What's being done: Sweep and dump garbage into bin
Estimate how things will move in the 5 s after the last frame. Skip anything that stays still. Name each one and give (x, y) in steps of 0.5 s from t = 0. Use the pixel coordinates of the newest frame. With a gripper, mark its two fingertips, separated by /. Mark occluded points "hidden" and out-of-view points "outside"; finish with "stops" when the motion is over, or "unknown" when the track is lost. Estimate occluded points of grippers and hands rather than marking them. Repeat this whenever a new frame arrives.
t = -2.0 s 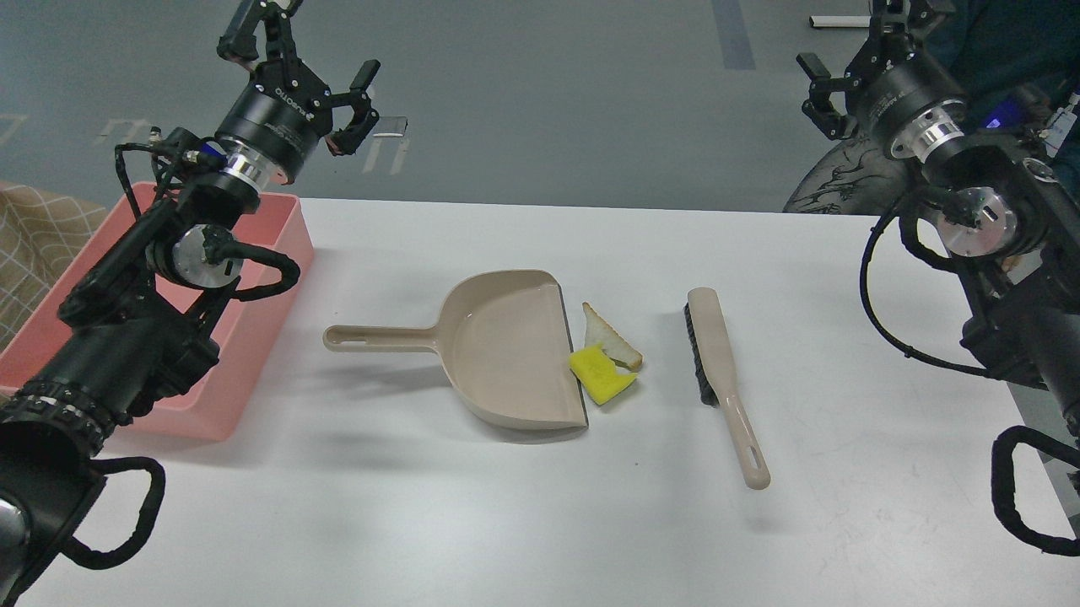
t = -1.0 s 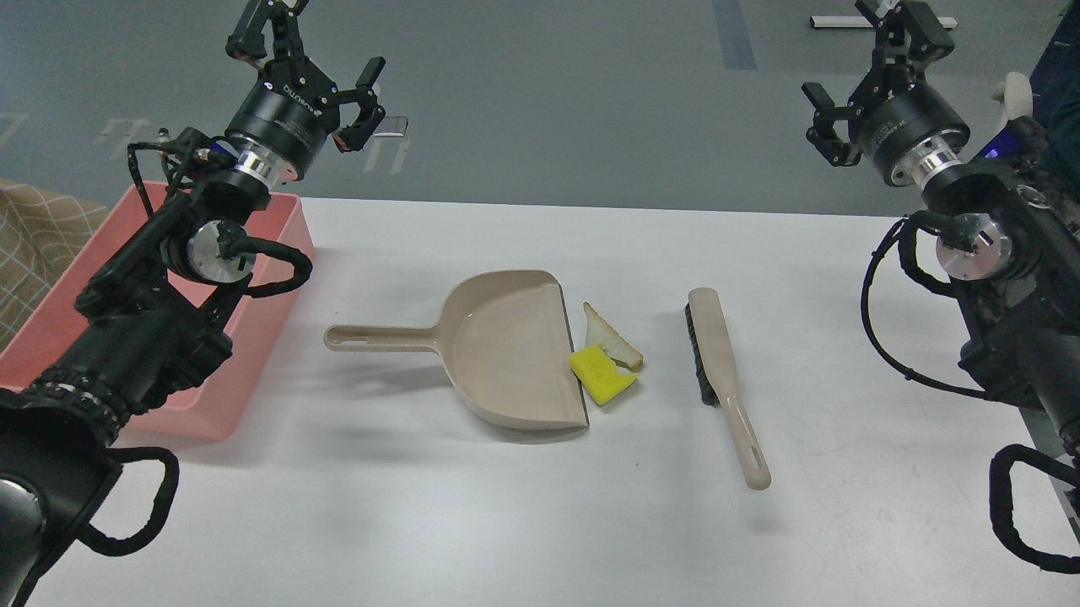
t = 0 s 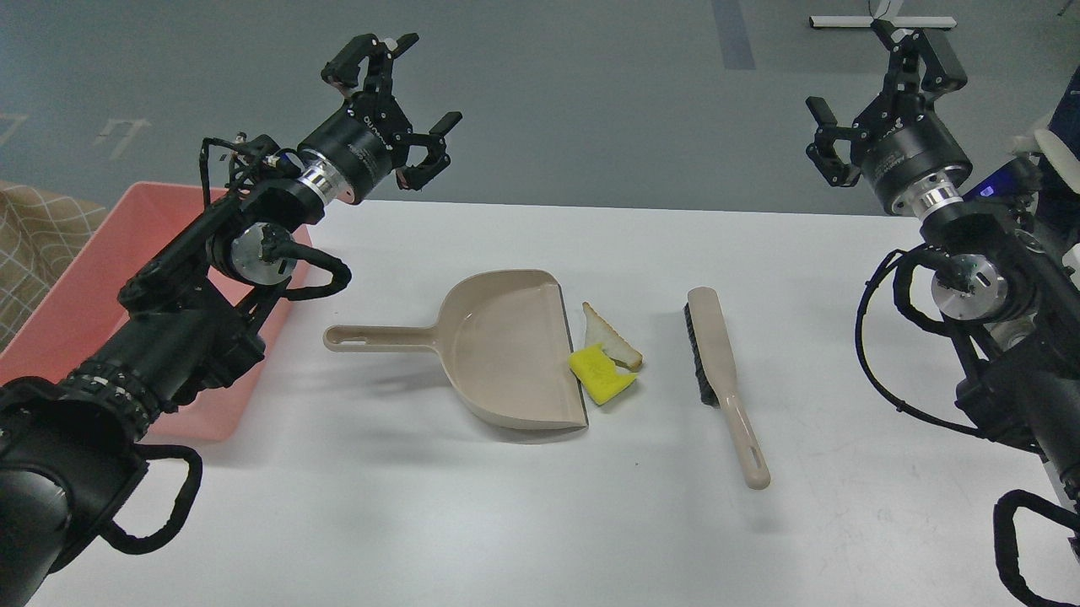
robot's left gripper: (409, 33)/(452, 105) (398, 22)/(440, 93) (373, 6)/(411, 83) (325, 72)/(332, 139) (302, 175)/(285, 218) (336, 272)/(328, 317) (357, 291)/(357, 339) (359, 321)/(361, 370) (358, 332)/(360, 380) (354, 309)/(358, 357) (360, 312)/(364, 359)
robot's right gripper: (880, 27)/(816, 97) (895, 34)/(829, 102) (892, 43)/(827, 110) (895, 47)/(831, 114) (906, 46)/(842, 114) (908, 61)/(845, 127) (908, 64)/(846, 130) (912, 66)/(850, 132) stops

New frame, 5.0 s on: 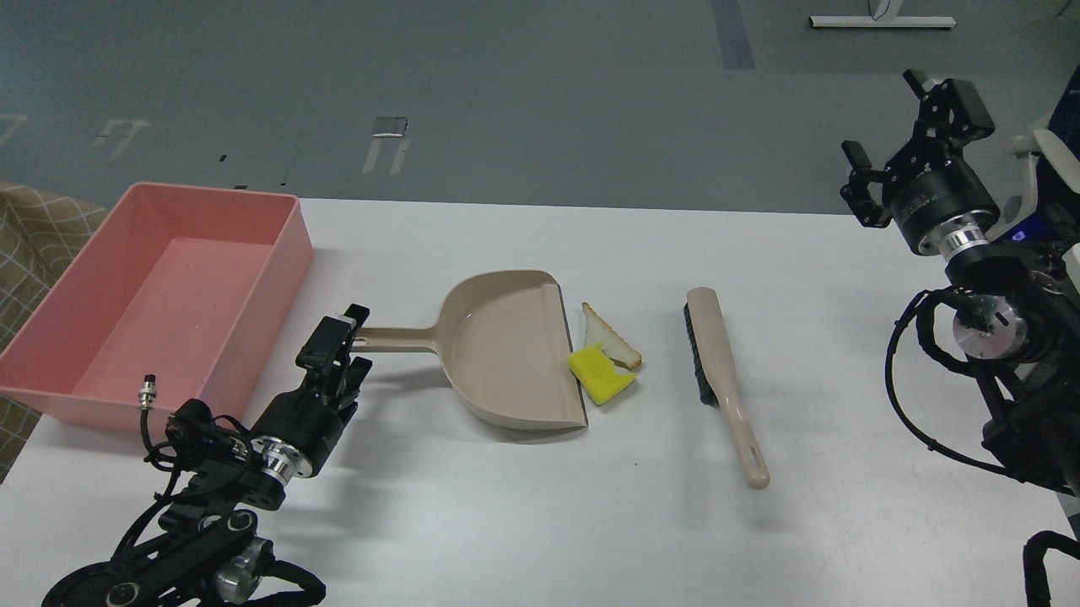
beige dustpan: (491, 347) (492, 345) (492, 344) (494, 331) (491, 306) (478, 317) (483, 315) (487, 322) stops
yellow sponge piece: (601, 373) (601, 373) (602, 373) (637, 352) (673, 379) stops
robot's left gripper: (361, 311)/(365, 359) (368, 308)/(371, 355) (378, 308)/(379, 335) (379, 321)/(379, 321) (378, 281)/(378, 281) (368, 285)/(368, 285) (373, 283)/(373, 283) (379, 287)/(379, 287) stops
robot's right gripper: (912, 74)/(852, 139) (912, 75)/(851, 140) (912, 76)/(851, 141) (911, 77)/(851, 142) (912, 81)/(864, 150) (887, 173)/(900, 233) (875, 339)/(927, 368) (769, 395)/(818, 411) (734, 426)/(770, 434) (718, 436)/(752, 443) (713, 441)/(729, 444)

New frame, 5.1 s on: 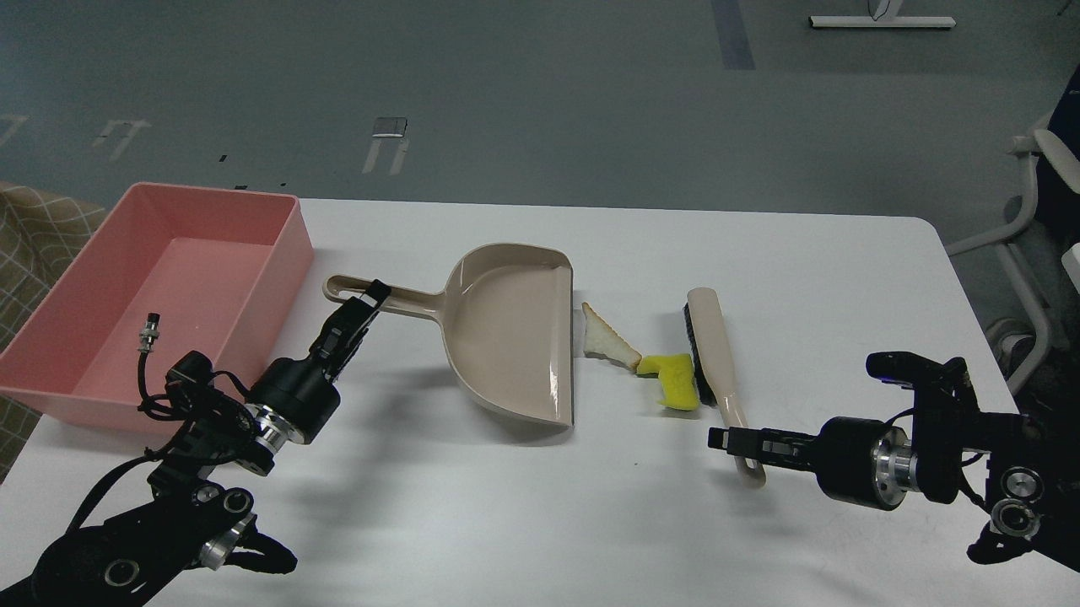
beige dustpan: (491, 327) (493, 327) (486, 344) (469, 351) (472, 357) (478, 362) (480, 363) (481, 351) (441, 265) (312, 164) (170, 178)
beige hand brush with black bristles: (721, 373) (702, 369) (752, 362) (724, 379) (648, 388) (571, 384) (535, 360) (597, 276) (723, 265) (740, 310) (730, 323)
yellow sponge piece: (673, 379) (614, 405) (614, 405) (614, 405) (597, 409) (546, 421) (491, 408) (515, 393) (483, 313) (358, 204) (224, 227)
triangular bread slice: (607, 339) (607, 339) (607, 339) (607, 339) (581, 337) (501, 332) (484, 340) (489, 320) (448, 238) (321, 143) (188, 159)
robot's left gripper: (381, 293)/(381, 293) (382, 292)/(382, 292) (376, 314)/(376, 314) (355, 320)/(355, 320) (365, 337)/(365, 337) (369, 342)/(369, 342) (372, 342)/(372, 342) (379, 339)/(379, 339) (326, 263)/(326, 263) (161, 171)/(161, 171) outside
robot's right gripper: (715, 441)/(726, 444) (722, 434)/(723, 434) (772, 431)/(772, 431) (754, 448)/(754, 448) (672, 461)/(672, 461) (599, 462)/(599, 462) (550, 436)/(550, 436) (602, 342)/(602, 342) (733, 330)/(734, 330) (749, 374)/(750, 374) (739, 392)/(739, 392)

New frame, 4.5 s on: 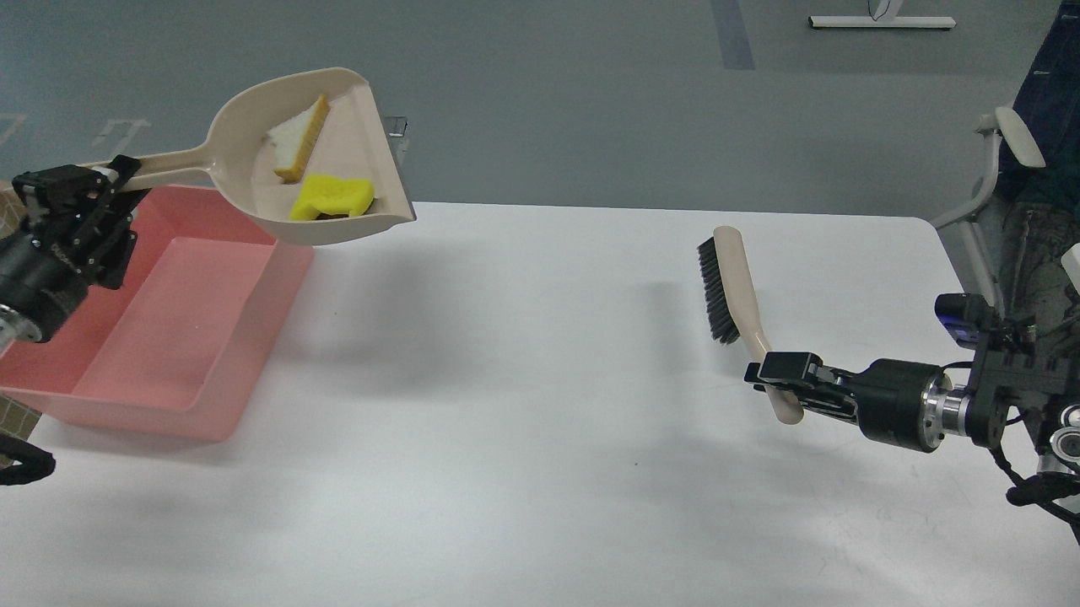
beige dustpan: (287, 158) (159, 180) (56, 196) (71, 137) (123, 84) (321, 84) (466, 216) (505, 311) (500, 333) (494, 356) (493, 361)
beige hand brush with black bristles: (739, 314) (729, 324) (722, 332) (722, 334) (722, 337) (721, 346) (724, 349) (722, 354) (721, 357) (721, 359) (725, 366)
yellow sponge piece: (332, 197) (213, 230) (130, 261) (162, 280) (189, 295) stops
triangular bread slice: (297, 138) (177, 162) (88, 187) (129, 248) (162, 298) (162, 298) hidden (162, 298) stops
robot's left gripper: (141, 171)/(141, 171) outside outside outside outside (146, 45)/(146, 45) (333, 186)/(333, 186) (395, 266)/(395, 266) (390, 293)/(385, 302) (389, 307)/(369, 341) (394, 339)/(375, 373)
robot's right gripper: (749, 376)/(749, 376) (737, 393)/(737, 394) (729, 396)/(730, 396) (729, 397)/(729, 398) (729, 401)/(730, 402) (730, 408)/(731, 409) (733, 411)/(733, 412) (731, 416)/(732, 417) (729, 417)/(730, 418) (729, 418)/(731, 420) (731, 429)/(735, 432)

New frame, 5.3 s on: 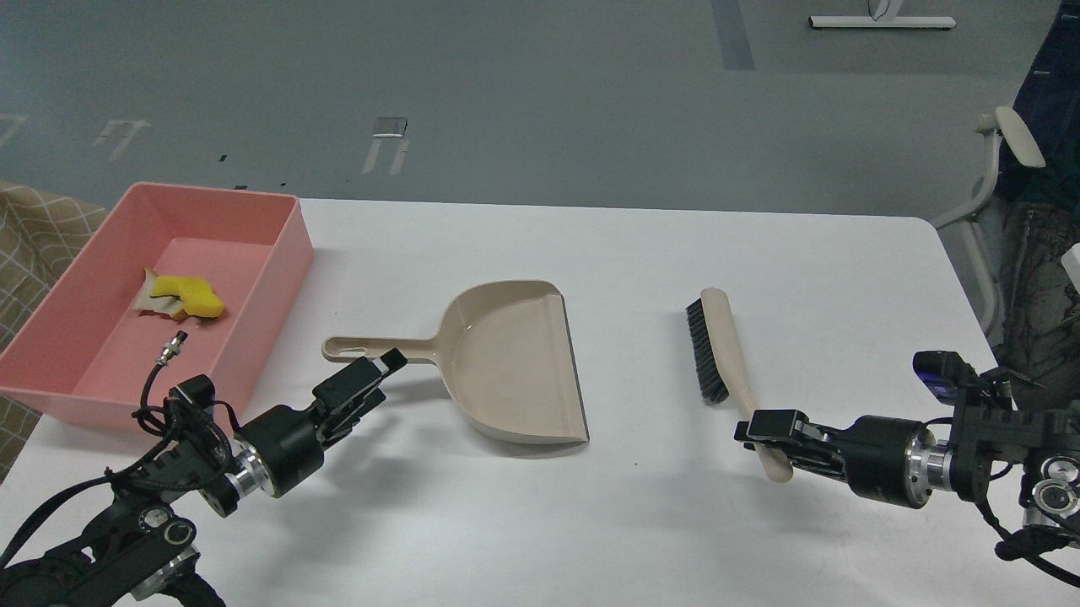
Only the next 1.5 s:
beige hand brush with black bristles: (729, 373) (731, 387) stops
robot's left gripper: (399, 357)/(381, 392) (391, 371)/(374, 404) (334, 327)/(337, 367) (155, 58)/(230, 134)
robot's right gripper: (731, 431)/(745, 441) (743, 421)/(783, 451) (829, 290)/(856, 335) (944, 71)/(910, 144)

